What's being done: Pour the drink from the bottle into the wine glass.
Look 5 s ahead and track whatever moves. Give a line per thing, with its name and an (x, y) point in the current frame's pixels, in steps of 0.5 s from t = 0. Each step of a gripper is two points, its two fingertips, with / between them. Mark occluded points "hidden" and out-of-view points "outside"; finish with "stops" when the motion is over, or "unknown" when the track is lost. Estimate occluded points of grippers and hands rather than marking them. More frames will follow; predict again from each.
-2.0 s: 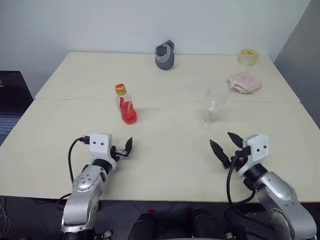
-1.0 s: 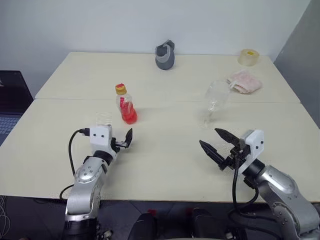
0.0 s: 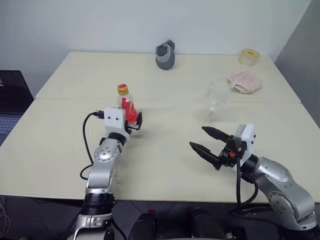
plastic bottle of red drink: (127, 106) (126, 106) (126, 106) (127, 104) (137, 107) (167, 109) (178, 111) (181, 110) (179, 110) (174, 112) (169, 114)
yellow bottle cap with red mark: (123, 89) (121, 89) (121, 89) (122, 87) (134, 89) (170, 91) (182, 92) (185, 91) (183, 91) (176, 92) (170, 94)
left gripper: (119, 110)/(141, 112) (115, 100)/(138, 103) (115, 97)/(138, 100) (119, 97)/(134, 97) (130, 99)/(143, 101) (163, 104)/(175, 110) (174, 106)/(186, 112) (177, 104)/(190, 110) (178, 104)/(191, 110) (174, 105)/(186, 112) (170, 106)/(180, 114)
right gripper: (190, 142)/(202, 127) (191, 142)/(203, 128) (192, 142)/(205, 128) (195, 142)/(209, 128) (185, 121)/(199, 106) (162, 97)/(175, 83) (162, 91)/(175, 79) (167, 89)/(179, 79) (168, 88)/(175, 82) (164, 93)/(173, 82) (160, 99)/(171, 82)

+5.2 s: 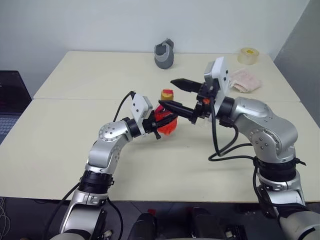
plastic bottle of red drink: (166, 115) (169, 114) (168, 116) (166, 127) (164, 128) (162, 119) (164, 118) stops
yellow bottle cap with red mark: (167, 94) (169, 94) (168, 96) (165, 107) (164, 108) (162, 99) (164, 98) stops
left gripper: (168, 107)/(178, 115) (170, 106)/(180, 113) (172, 109)/(180, 115) (174, 120)/(180, 127) (173, 121)/(178, 128) (170, 112)/(175, 118) (171, 112)/(177, 118) stops
right gripper: (158, 101)/(170, 82) (152, 92)/(164, 78) (156, 92)/(161, 85) (157, 106)/(159, 91) (163, 110)/(168, 88) (161, 101)/(173, 82) (162, 101)/(175, 83) (164, 103)/(176, 85) (165, 108)/(176, 90) (159, 101)/(171, 84) (169, 103)/(181, 85)

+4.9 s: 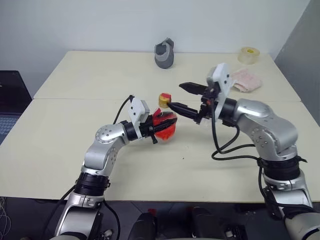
plastic bottle of red drink: (165, 119) (165, 118) (166, 117) (165, 119) (166, 123) (166, 125) (162, 118) (145, 104) (110, 96) (112, 103) (112, 103)
yellow bottle cap with red mark: (165, 100) (166, 99) (166, 97) (167, 93) (185, 87) (213, 129) (217, 142) stops
left gripper: (171, 113)/(178, 119) (172, 112)/(178, 118) (172, 111)/(179, 118) (173, 114)/(178, 120) (173, 117)/(179, 123) (174, 119)/(179, 125) (166, 112)/(174, 117) (142, 97)/(154, 101) (102, 90)/(118, 91) (105, 98)/(127, 100) (107, 112)/(128, 114)
right gripper: (167, 104)/(179, 85) (167, 101)/(179, 85) (153, 100)/(164, 85) (156, 93)/(161, 86) (174, 87)/(179, 80) (204, 126)/(212, 123) (201, 137)/(213, 129) (185, 138)/(198, 118) (162, 127)/(175, 106) (162, 127)/(175, 106) (177, 133)/(191, 116)

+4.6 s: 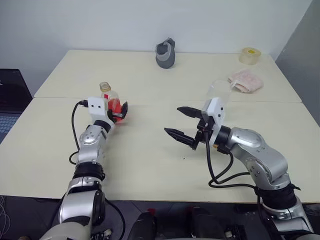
clear wine glass: (214, 104) (214, 104) (214, 104) (214, 103) (199, 102) (174, 102) (165, 106) stops
left gripper: (105, 100)/(127, 101) (107, 115)/(128, 118) (132, 126)/(150, 135) (148, 130)/(163, 144) (137, 136)/(153, 148) (117, 144)/(137, 152) (105, 144)/(127, 150) (97, 135)/(120, 138) (89, 125)/(113, 125) (94, 116)/(115, 116) (98, 107)/(115, 108)
right gripper: (164, 128)/(177, 109) (181, 134)/(195, 118) (196, 129)/(213, 120) (199, 116)/(218, 112) (185, 111)/(200, 108) (165, 111)/(174, 109) (161, 117)/(167, 113) (166, 123)/(175, 114) (171, 129)/(182, 115) (171, 128)/(183, 113) (172, 126)/(184, 111)

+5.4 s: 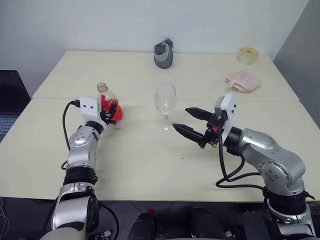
plastic bottle of red drink: (110, 103) (117, 100) (138, 86) (138, 83) (140, 77) (140, 73) (139, 70) (139, 67) (140, 66) (140, 64) (140, 62)
left gripper: (101, 101)/(115, 101) (110, 95)/(123, 97) (136, 82)/(146, 89) (136, 76)/(143, 86) (140, 68)/(144, 79) (143, 65)/(142, 76) (144, 63)/(141, 74) (146, 61)/(141, 71) (145, 60)/(141, 70) (144, 58)/(141, 68) (143, 56)/(140, 67)
right gripper: (173, 124)/(185, 109) (171, 121)/(185, 106) (170, 110)/(185, 96) (169, 104)/(183, 90) stops

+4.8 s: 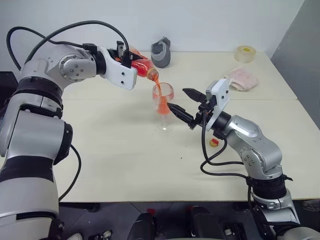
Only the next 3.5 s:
plastic bottle of red drink: (140, 64) (139, 60) (138, 56) (127, 66) (110, 87) (107, 98) (109, 103) (110, 104)
left gripper: (144, 58)/(141, 68) (143, 53)/(140, 64) (141, 48)/(139, 59) (126, 59)/(130, 68) (103, 83)/(115, 87) (97, 96)/(113, 97) (97, 101)/(117, 102) (98, 109)/(120, 110)
right gripper: (167, 103)/(182, 89) (167, 103)/(182, 89) (167, 103)/(182, 89) (169, 113)/(183, 97) (172, 129)/(183, 109) (173, 137)/(183, 116) stops

